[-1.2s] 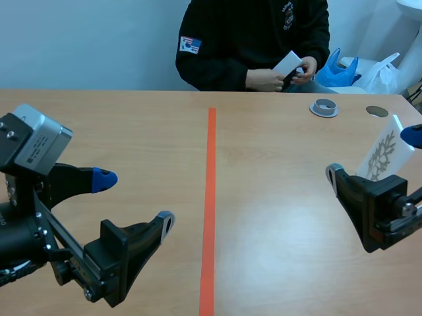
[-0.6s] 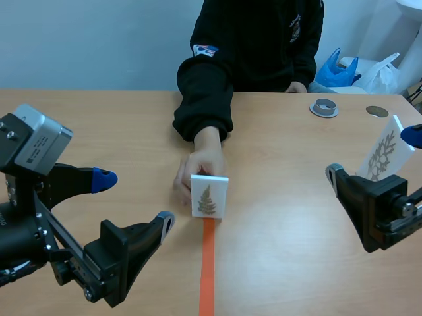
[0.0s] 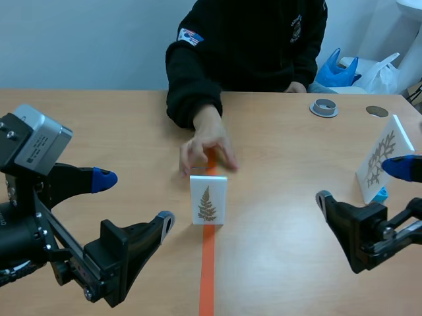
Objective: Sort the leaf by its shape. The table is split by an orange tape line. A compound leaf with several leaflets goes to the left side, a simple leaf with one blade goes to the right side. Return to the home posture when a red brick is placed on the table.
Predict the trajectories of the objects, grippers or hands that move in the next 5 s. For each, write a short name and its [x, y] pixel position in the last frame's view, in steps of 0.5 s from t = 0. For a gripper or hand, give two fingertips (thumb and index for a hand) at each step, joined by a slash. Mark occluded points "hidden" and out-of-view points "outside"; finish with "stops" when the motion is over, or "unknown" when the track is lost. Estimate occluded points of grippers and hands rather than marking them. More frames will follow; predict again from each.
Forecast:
white card with fern leaf print: [208, 200] [208, 200] [208, 200] [208, 200] [208, 201] [209, 201] [264, 177] [348, 180] [393, 196] [393, 201] [396, 206]
red and green brick flower: hidden hidden hidden hidden hidden [329, 69] [355, 61] [330, 85] [301, 91] [292, 91] [298, 91]
hand on the left: [235, 167]/[202, 165] [287, 82]/[289, 90] [278, 88]/[282, 94] [288, 89]/[291, 94] [290, 87]/[293, 93] [289, 87]/[292, 93] [285, 88]/[290, 94] [280, 89]/[286, 94] [279, 89]/[285, 95] [273, 91]/[279, 96] [281, 89]/[287, 94]
hand on the right: [286, 92]/[295, 95] [289, 85]/[297, 93] [340, 56]/[347, 60] [316, 77]/[320, 79] outside outside [352, 54]/[360, 52] [325, 78]/[335, 81] [295, 86]/[305, 91] [284, 88]/[295, 90] [287, 88]/[306, 91]
robot's right gripper: [323, 195]/[384, 167] [261, 201]/[306, 171] [204, 207]/[242, 173] [174, 218]/[207, 188] [182, 210]/[201, 193] [193, 201]/[196, 199] [249, 150]/[251, 148] [354, 170]/[357, 170] [389, 184]/[392, 184] [392, 189]/[395, 189] [388, 191]/[407, 195]

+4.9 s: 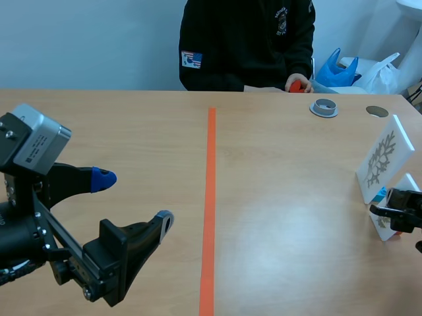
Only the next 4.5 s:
red and green brick flower: [297, 91] [299, 91] [289, 102] [271, 119] [254, 136] [225, 183] [210, 211] stops
hand on the left: [279, 90]/[286, 94] [287, 88]/[294, 93] [283, 95]/[285, 104] [272, 108]/[265, 121] [260, 121]/[244, 139] [230, 172]/[207, 187] [213, 202]/[189, 213] [254, 119]/[249, 107] [267, 79]/[272, 74] [264, 80]/[268, 78]
hand on the right: [288, 90]/[306, 92] [287, 84]/[307, 91] [286, 84]/[305, 92] [286, 88]/[301, 93] [286, 91]/[296, 95] stops
robot's right gripper: [393, 192]/[401, 194] [373, 183]/outside [407, 192]/outside [367, 201]/outside [279, 220]/[334, 196] [280, 215]/[335, 191] [281, 214]/[337, 191] [285, 211]/[341, 190] stops

